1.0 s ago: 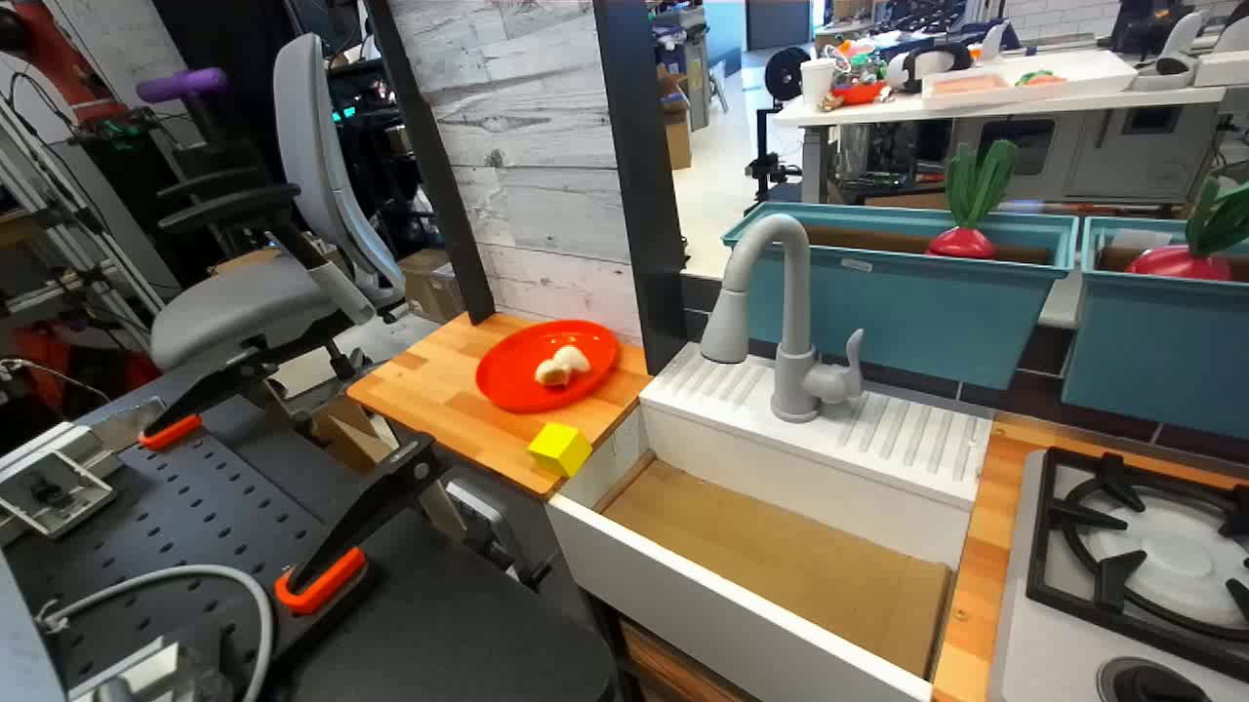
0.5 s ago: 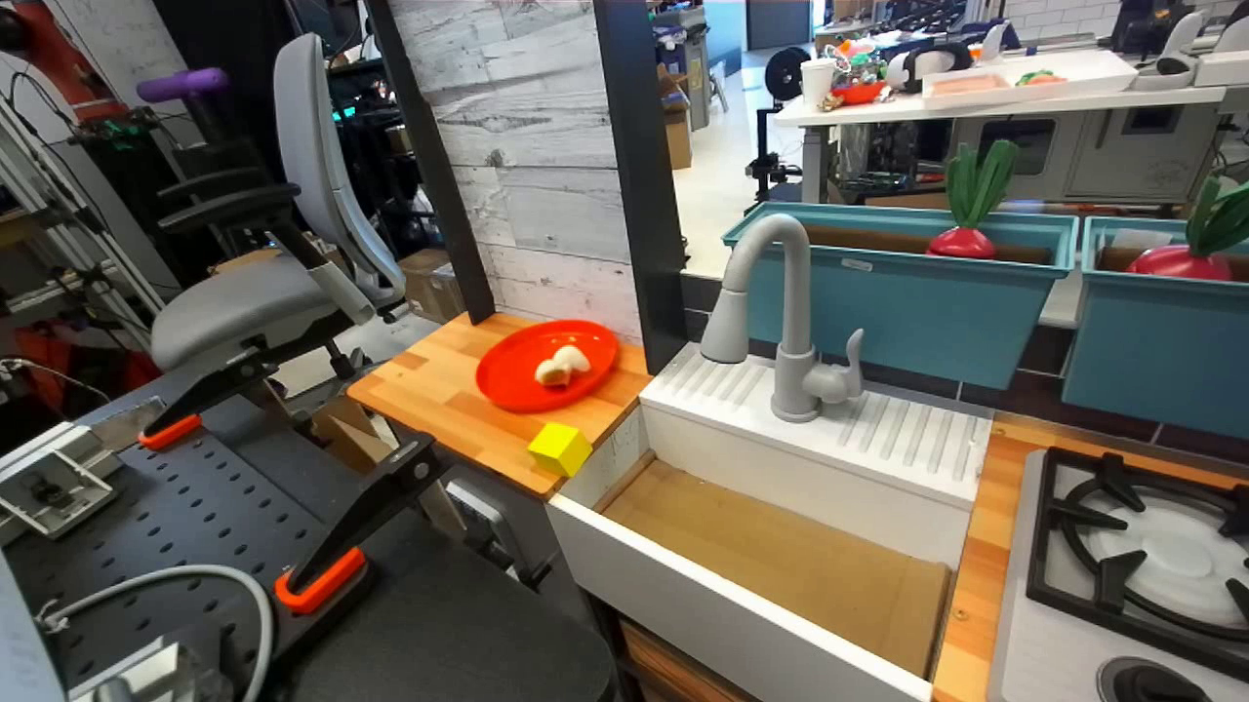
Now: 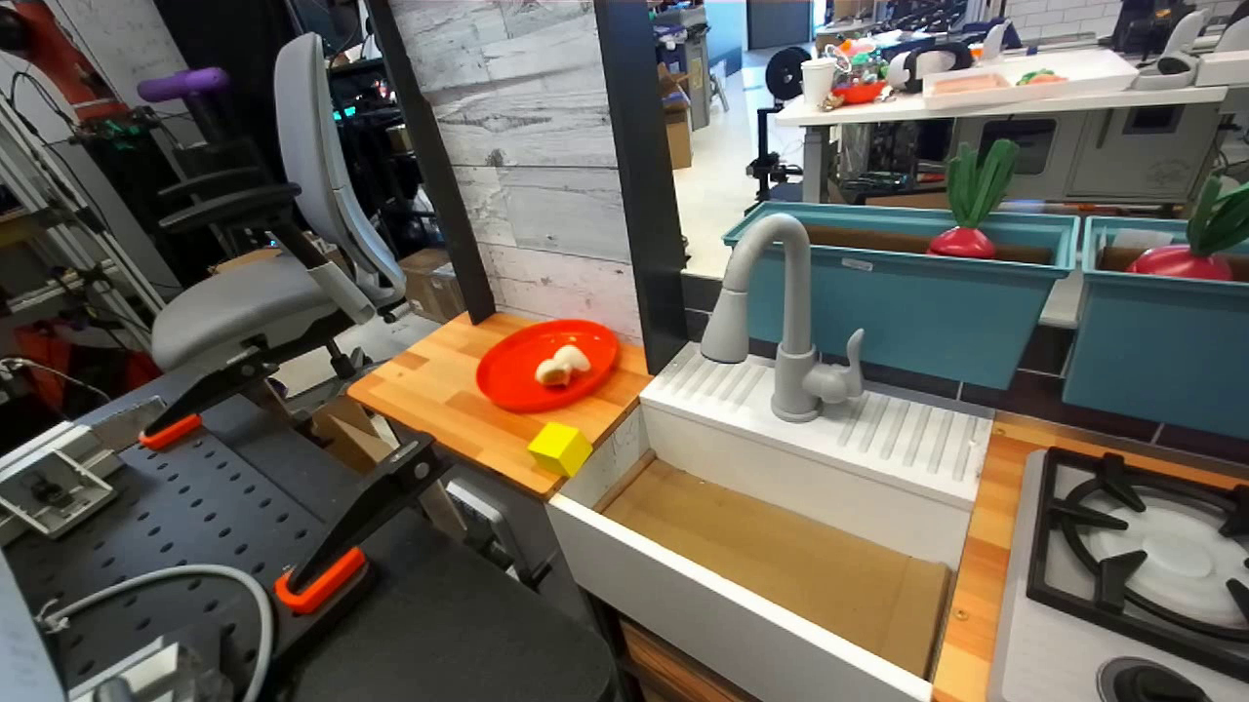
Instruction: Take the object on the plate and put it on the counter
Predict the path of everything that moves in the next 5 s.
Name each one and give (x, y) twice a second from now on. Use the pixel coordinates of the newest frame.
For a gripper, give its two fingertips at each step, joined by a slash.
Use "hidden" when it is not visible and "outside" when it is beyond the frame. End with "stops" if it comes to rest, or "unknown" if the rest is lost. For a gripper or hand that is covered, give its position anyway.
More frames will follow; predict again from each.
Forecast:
cream and brown plush toy: (562, 367) (562, 367) (562, 367) (562, 367) (562, 367) (562, 367) (558, 366) (542, 364) (527, 361) (451, 328) (413, 341)
gripper: outside outside/(260, 19) (406, 161)/(352, 161) (416, 154)/(364, 153) (481, 267)/(441, 252) (544, 367)/(508, 344) (570, 376)/(535, 354) (571, 374)/(553, 363) (539, 367)/(534, 365) (458, 332)/(453, 330) (415, 345)/(410, 344)

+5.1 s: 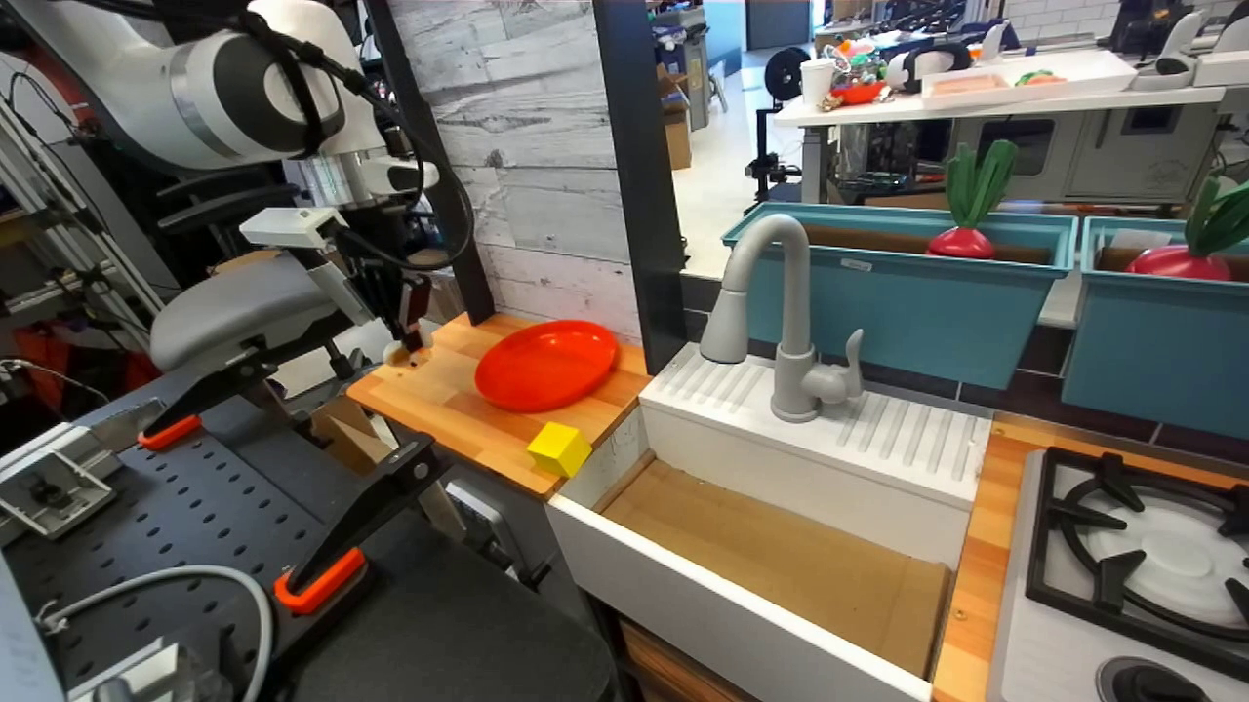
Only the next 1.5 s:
cream and brown plush toy: (408, 343) (428, 367) (439, 371) (439, 371)
gripper: (415, 349)/(410, 348) (435, 370)/(429, 369) (455, 369)/(430, 365) (439, 317)/(397, 314)

